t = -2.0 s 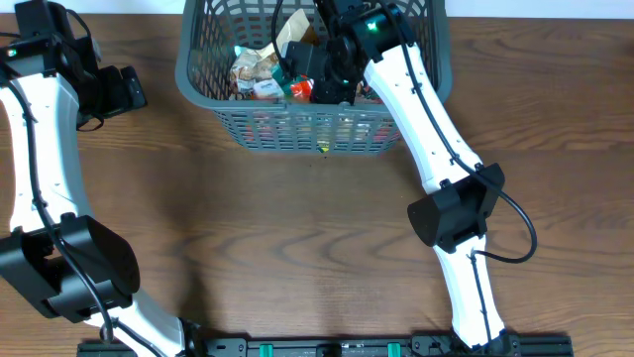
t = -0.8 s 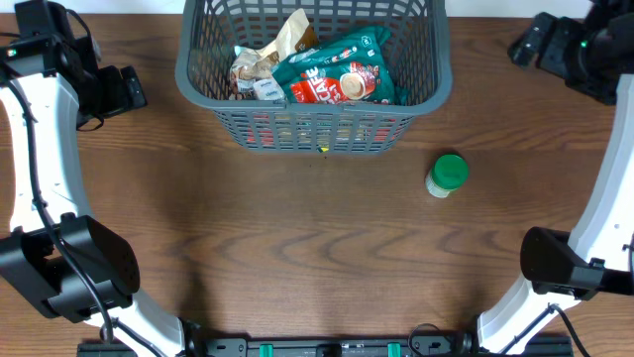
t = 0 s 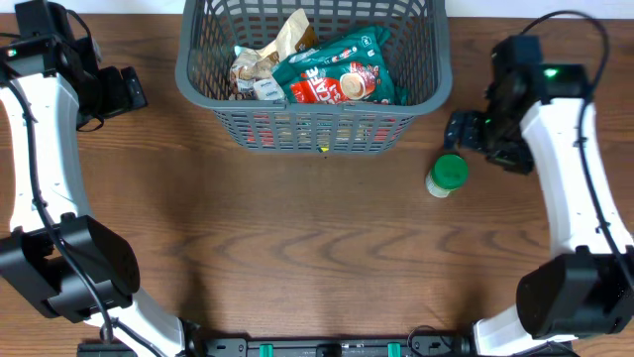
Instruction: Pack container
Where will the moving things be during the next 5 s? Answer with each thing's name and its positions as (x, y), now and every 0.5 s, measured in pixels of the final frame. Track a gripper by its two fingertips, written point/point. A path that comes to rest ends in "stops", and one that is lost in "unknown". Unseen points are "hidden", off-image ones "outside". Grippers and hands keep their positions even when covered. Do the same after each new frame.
small jar with green lid: (447, 176) (447, 176) (447, 176) (447, 176) (447, 176) (447, 175) (447, 175) (451, 170) (485, 115) hidden (365, 24)
robot's right gripper: (447, 149)/(498, 165) (427, 164)/(472, 177) (423, 170)/(466, 183) (429, 171)/(473, 184) (431, 171)/(475, 184) (430, 169)/(473, 182) (432, 172)/(467, 182) (437, 171)/(462, 179) (490, 98)/(520, 110) (467, 4)/outside (362, 28)/(390, 5)

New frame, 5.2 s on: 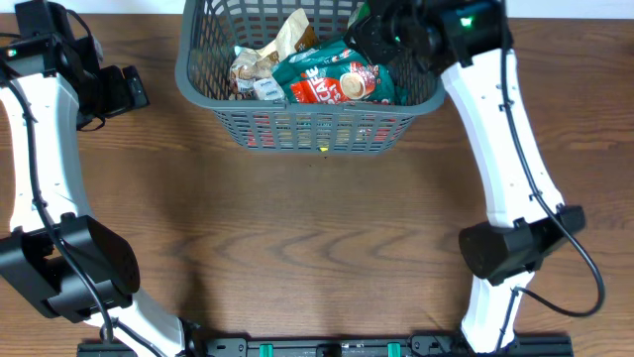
small jar with green lid: (365, 24) (347, 38) (330, 52) (303, 63) (280, 73) (279, 88) (279, 90) stops
robot's left gripper: (92, 116)/(143, 100) (92, 115)/(143, 99) (92, 115)/(143, 99) (92, 115)/(143, 99) (92, 115)/(143, 99) (92, 115)/(143, 99) (92, 115)/(143, 99) (92, 115)/(143, 99) (92, 115)/(143, 98) (91, 112)/(143, 98) (114, 88)/(176, 88)
robot's right gripper: (354, 36)/(379, 13) (343, 73)/(362, 52) (325, 81)/(342, 60) (291, 81)/(306, 57) (271, 87)/(286, 63) (270, 104)/(283, 81) (272, 109)/(292, 76) (260, 91)/(284, 50) (287, 32)/outside (495, 7)/(553, 20) (522, 30)/(575, 54)

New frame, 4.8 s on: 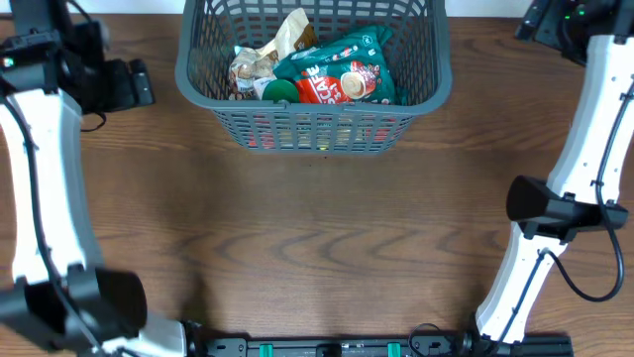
robot's left gripper: (96, 96)/(153, 88) (123, 90)/(189, 97) (162, 151)/(220, 162) (166, 175)/(223, 186) stops
robot's right gripper: (531, 30)/(585, 53) (510, 75)/(564, 98) (454, 143)/(505, 158) (416, 195)/(466, 204) (419, 203)/(468, 212) (419, 203)/(469, 212) (462, 194)/(515, 213) (452, 209)/(505, 215) (437, 211)/(489, 206) stops

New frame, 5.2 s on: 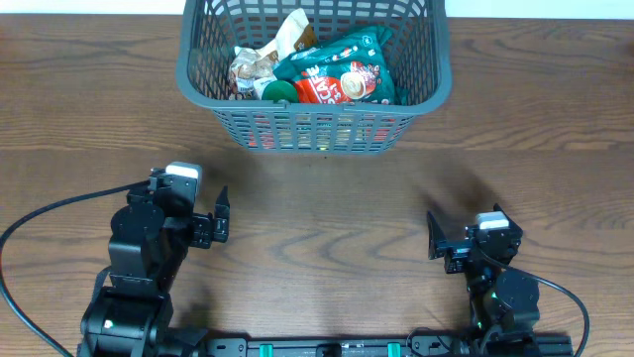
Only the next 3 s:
robot's left gripper: (167, 176)/(224, 187) (167, 176)/(224, 187) (171, 218)/(226, 231) (171, 188)/(228, 197) (179, 197)/(233, 207) stops

